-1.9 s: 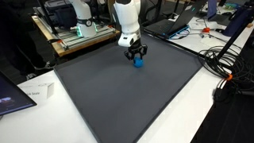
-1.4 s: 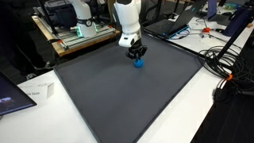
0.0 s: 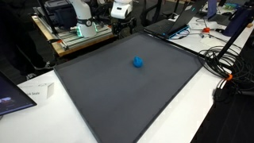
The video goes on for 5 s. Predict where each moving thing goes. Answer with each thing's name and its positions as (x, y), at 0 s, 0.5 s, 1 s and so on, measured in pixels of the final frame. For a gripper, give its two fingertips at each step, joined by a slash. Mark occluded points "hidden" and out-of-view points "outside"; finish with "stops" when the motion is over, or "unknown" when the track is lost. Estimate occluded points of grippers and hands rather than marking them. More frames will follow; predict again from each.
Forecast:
gripper: (118, 38)/(130, 34) (118, 37)/(131, 33) (120, 41)/(133, 38) (118, 40)/(132, 39) (117, 39)/(131, 38) (122, 41)/(136, 39) (127, 51)/(140, 47) (131, 49)/(143, 43) (129, 46)/(143, 39) (129, 46)/(142, 40) (133, 48)/(147, 42)

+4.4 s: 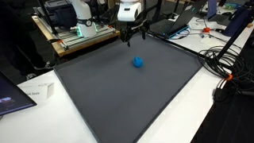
gripper: (129, 46)/(143, 40) (132, 47)/(146, 41) (140, 50)/(154, 44) (144, 48)/(158, 44) (147, 47)/(159, 45) (149, 48)/(159, 46) (150, 46)/(158, 46) (154, 45)/(159, 46) (158, 45)/(161, 46) (160, 44)/(161, 45) (160, 40)/(161, 41)

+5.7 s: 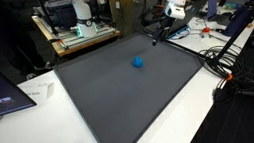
gripper: (154, 45)/(161, 42) (137, 45)/(146, 40) (124, 42)/(135, 36) (111, 37)/(123, 29) (107, 35)/(119, 25) (113, 37)/(125, 28) (122, 41)/(134, 35) (120, 45)/(131, 41) (136, 40)/(145, 38) (139, 48)/(147, 45) (138, 56)/(146, 53)

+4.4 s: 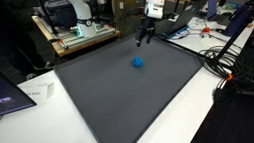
gripper: (139, 46)/(147, 43) (138, 54)/(146, 52) (139, 60)/(144, 58) (138, 62)/(143, 60) (139, 63)/(140, 62) (139, 62)/(140, 62) (138, 55)/(144, 53) (136, 44)/(147, 42) (130, 37)/(144, 32) (128, 31)/(142, 26) (126, 30)/(141, 24)

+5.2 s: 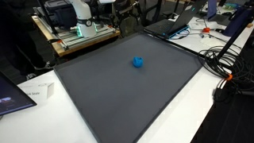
gripper: (121, 33)/(136, 26) (110, 38)/(125, 30) (110, 42)/(124, 33) (108, 47)/(122, 40) (110, 50)/(122, 42) (112, 51)/(123, 42) (117, 54)/(129, 46) (123, 57)/(136, 49) (128, 60)/(143, 53) (131, 62)/(147, 56) (136, 59)/(151, 54)

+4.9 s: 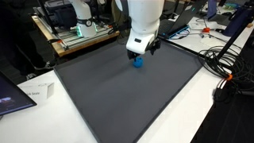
gripper: (135, 60)/(150, 55) (137, 56)/(152, 52) (137, 55)/(151, 52) (144, 55)/(158, 51) (150, 53)/(161, 50) (151, 49)/(161, 47) (144, 40)/(155, 39) (142, 38)/(153, 36) (136, 33)/(148, 31) (134, 31)/(147, 29) (132, 36)/(145, 31)

